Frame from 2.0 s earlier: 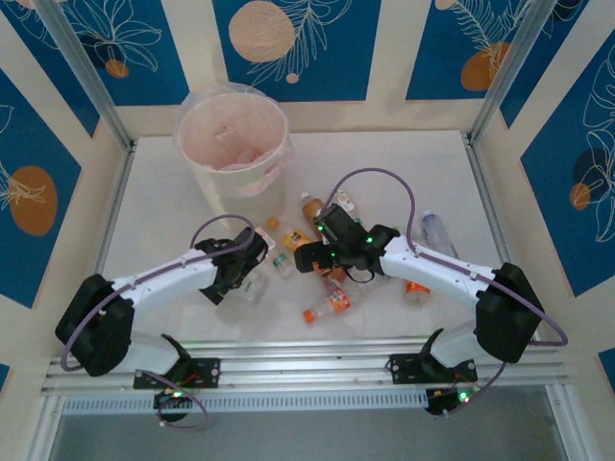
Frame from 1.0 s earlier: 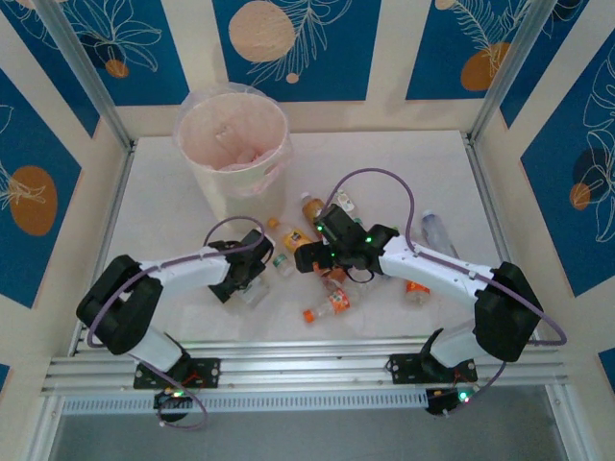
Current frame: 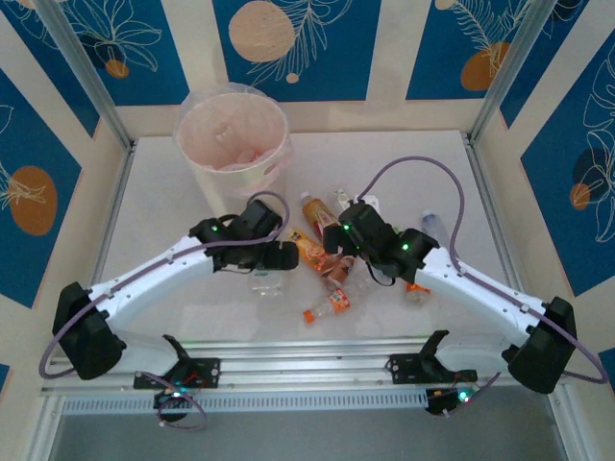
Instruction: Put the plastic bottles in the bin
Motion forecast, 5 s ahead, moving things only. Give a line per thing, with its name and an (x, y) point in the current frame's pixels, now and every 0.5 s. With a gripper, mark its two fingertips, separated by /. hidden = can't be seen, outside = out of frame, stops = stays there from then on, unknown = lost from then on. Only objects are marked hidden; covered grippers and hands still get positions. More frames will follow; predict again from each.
clear square bottle with white label: (267, 268) (282, 181) (242, 121) (230, 122) (229, 136) (228, 149) (227, 153) (226, 148) (240, 159) stops
robot's left gripper: (261, 259)/(290, 259) (287, 174)/(316, 187) (221, 99)/(252, 109) (218, 96)/(245, 113) (220, 111)/(243, 132) (223, 124)/(244, 145) (217, 127)/(241, 152) (215, 115)/(241, 140) (196, 81)/(234, 104) (221, 135)/(263, 150) (203, 233)/(239, 223)
robot's right gripper: (333, 233)/(370, 232) (348, 229)/(387, 230) (350, 231)/(389, 232) (344, 237)/(382, 237) (340, 237)/(379, 237) (340, 238)/(378, 238) (341, 238)/(379, 238) (340, 237)/(379, 237) (342, 235)/(380, 236) (348, 234)/(387, 235) (355, 231)/(394, 234)

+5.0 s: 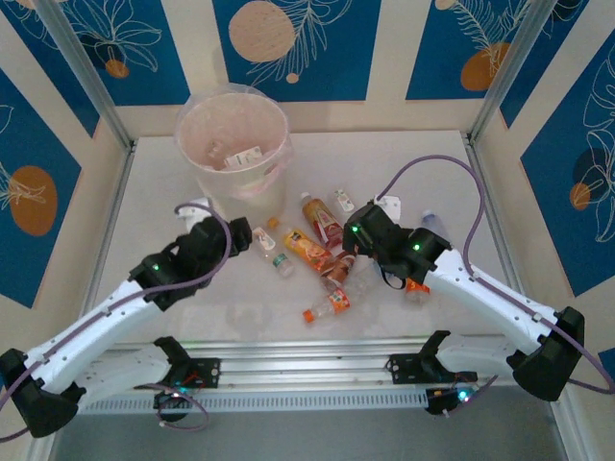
clear bottle with green neck band: (272, 252) (272, 252) (272, 252) (273, 252) (267, 254) (261, 256) (258, 256) (248, 262) (219, 261) (182, 230) (184, 161)
robot's left gripper: (203, 232)/(240, 222) (225, 262)/(255, 245) (243, 265)/(272, 249) (253, 261)/(282, 246) (246, 266)/(273, 251) (234, 268)/(263, 252) (231, 261)/(257, 246) (231, 265)/(249, 253) (212, 266)/(228, 253) (162, 236)/(181, 223) (160, 174)/(185, 168)

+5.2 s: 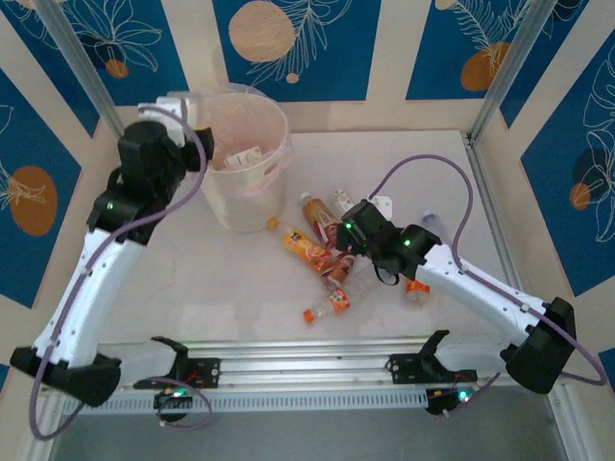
clear bottle with green neck band: (195, 128) (216, 116) (228, 117) (226, 134) (230, 141) (233, 145) (231, 141) stops
robot's left gripper: (176, 130)/(202, 130) (211, 87)/(230, 94) (229, 117)/(244, 124) (228, 132)/(242, 140) (232, 142)/(247, 152) (230, 137)/(246, 148) (222, 129)/(249, 146) (208, 103)/(243, 120) (231, 114)/(268, 134) (281, 199)/(309, 221) (305, 266)/(330, 289)
robot's right gripper: (348, 232)/(386, 234) (352, 233)/(390, 235) (355, 235)/(394, 237) (356, 235)/(394, 238) (356, 235)/(395, 238) (357, 236)/(395, 239) (357, 236)/(395, 239) (357, 236)/(396, 239) (363, 235)/(402, 239) (394, 235)/(431, 248) (401, 235)/(438, 250)

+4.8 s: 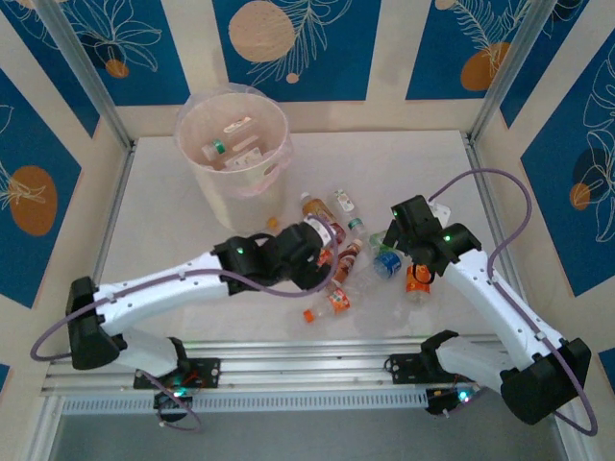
small clear bottle with orange cap: (332, 304) (332, 304) (332, 304) (333, 301) (333, 301) (335, 296) (334, 271) (323, 190) hidden hidden (237, 151)
robot's left gripper: (300, 243)/(326, 266) (311, 282)/(335, 303) (317, 288)/(340, 309) (319, 292)/(340, 312) (320, 293)/(339, 312) (323, 294)/(337, 310) (331, 271)/(346, 289) (288, 166)/(311, 182) (218, 104)/(245, 113) (207, 123)/(231, 132) (211, 135)/(236, 145)
robot's right gripper: (399, 235)/(436, 249) (408, 237)/(444, 252) (408, 236)/(444, 252) (408, 235)/(444, 251) (407, 234)/(443, 250) (408, 235)/(443, 251) (408, 234)/(444, 250) (409, 233)/(444, 250) (407, 233)/(443, 250) (409, 236)/(444, 253) (418, 242)/(455, 259)

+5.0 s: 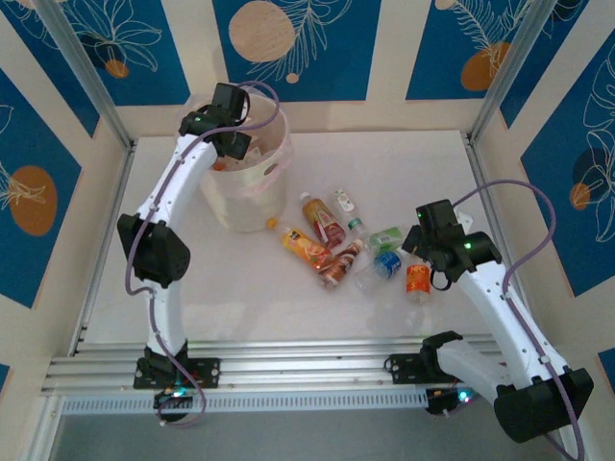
bottle with wide orange label: (417, 276) (417, 276) (417, 276) (417, 276) (417, 276) (418, 277) (419, 276) (415, 268) (393, 240) (375, 223) (359, 213)
robot's left gripper: (211, 135)/(236, 145) (198, 125)/(233, 140) (181, 110)/(221, 120) (206, 141)/(249, 149) (234, 179)/(272, 181) (239, 178)/(276, 180) (240, 179)/(276, 180) (239, 178)/(276, 179) (250, 171)/(286, 173) (291, 166)/(321, 172) (330, 168)/(357, 176)
robot's right gripper: (418, 242)/(455, 259) (425, 244)/(461, 263) (424, 251)/(459, 270) (422, 261)/(446, 278) (412, 267)/(433, 284) (409, 269)/(429, 286) (407, 271)/(426, 288) (412, 269)/(427, 283) (393, 240)/(410, 248) (347, 215)/(363, 213) (328, 207)/(343, 203)

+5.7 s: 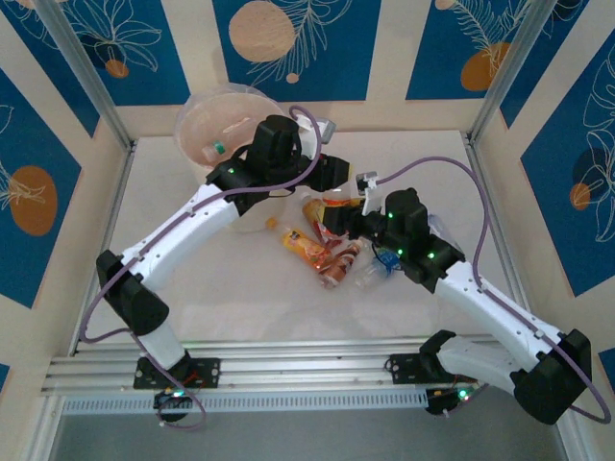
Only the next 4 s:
bottle with wide orange label: (337, 199) (315, 182) (242, 118) (221, 133) (219, 153) (217, 159) (217, 163) stops
robot's left gripper: (341, 168)/(351, 171) (321, 144)/(333, 148) (230, 70)/(246, 73) (215, 93)/(229, 96) (202, 120)/(216, 121) (200, 130)/(214, 130) (187, 136)/(215, 135) (176, 129)/(217, 125) (188, 133)/(227, 129)
robot's right gripper: (322, 208)/(337, 203) (317, 202)/(346, 194) (362, 197)/(397, 204) (402, 204)/(436, 221) (430, 210)/(462, 233) (444, 211)/(473, 234) (441, 212)/(470, 232) (436, 215)/(465, 234) (434, 223)/(459, 240)

